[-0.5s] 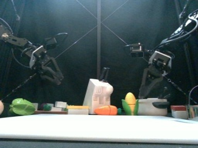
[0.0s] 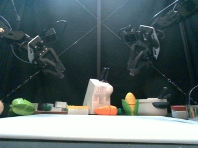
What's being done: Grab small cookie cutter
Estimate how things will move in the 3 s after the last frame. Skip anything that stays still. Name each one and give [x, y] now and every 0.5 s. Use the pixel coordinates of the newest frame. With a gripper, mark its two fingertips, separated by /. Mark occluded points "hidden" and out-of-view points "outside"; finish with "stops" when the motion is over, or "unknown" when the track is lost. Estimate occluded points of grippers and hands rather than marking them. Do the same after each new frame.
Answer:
left gripper: [63, 71]/[62, 78] [62, 64]/[61, 72] [60, 59]/[60, 67] [58, 59]/[59, 68] [56, 59]/[57, 68] [49, 59]/[52, 68] [42, 59]/[47, 69]
right gripper: [129, 69]/[131, 75] [141, 69]/[144, 73] [155, 67]/[158, 71] [179, 63]/[178, 67] [197, 60]/[194, 63] outside outside

